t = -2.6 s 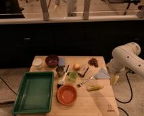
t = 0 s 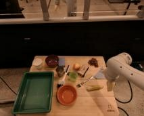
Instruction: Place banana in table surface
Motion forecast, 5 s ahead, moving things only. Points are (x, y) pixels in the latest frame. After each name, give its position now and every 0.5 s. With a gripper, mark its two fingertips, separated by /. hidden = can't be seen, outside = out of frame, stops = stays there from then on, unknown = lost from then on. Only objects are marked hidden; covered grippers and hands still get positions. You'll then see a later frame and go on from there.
robot's right gripper: (109, 91)/(102, 75) (107, 92)/(100, 76) (105, 92)/(98, 77) (103, 93)/(96, 78) (102, 93)/(95, 78) (102, 94)/(96, 79) (103, 94)/(97, 79) (103, 94)/(97, 80) (103, 94)/(97, 80) stops

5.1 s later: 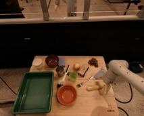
robot's right gripper: (104, 94)/(98, 80) (104, 94)/(99, 80) (105, 94)/(100, 81) (104, 94)/(99, 81) (101, 95)/(96, 82) (98, 91)/(96, 86) (97, 87)/(97, 87) (97, 87)/(97, 86) (98, 83)/(98, 83) (99, 78)/(99, 78) (99, 77)/(98, 76)

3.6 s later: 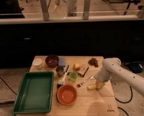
yellow banana: (95, 86) (96, 87) (96, 88) (96, 88) (96, 89) (96, 89) (96, 90) (96, 90) (96, 91) (96, 92) (96, 92)
robot's right gripper: (97, 86)/(97, 85) (98, 83)/(98, 82) (99, 78)/(99, 77) (99, 77)/(98, 76) (100, 78)/(99, 77) (100, 83)/(99, 82) (99, 87)/(99, 86) (98, 90)/(98, 89) (98, 92)/(97, 90) (98, 95)/(96, 91) (99, 96)/(95, 91)

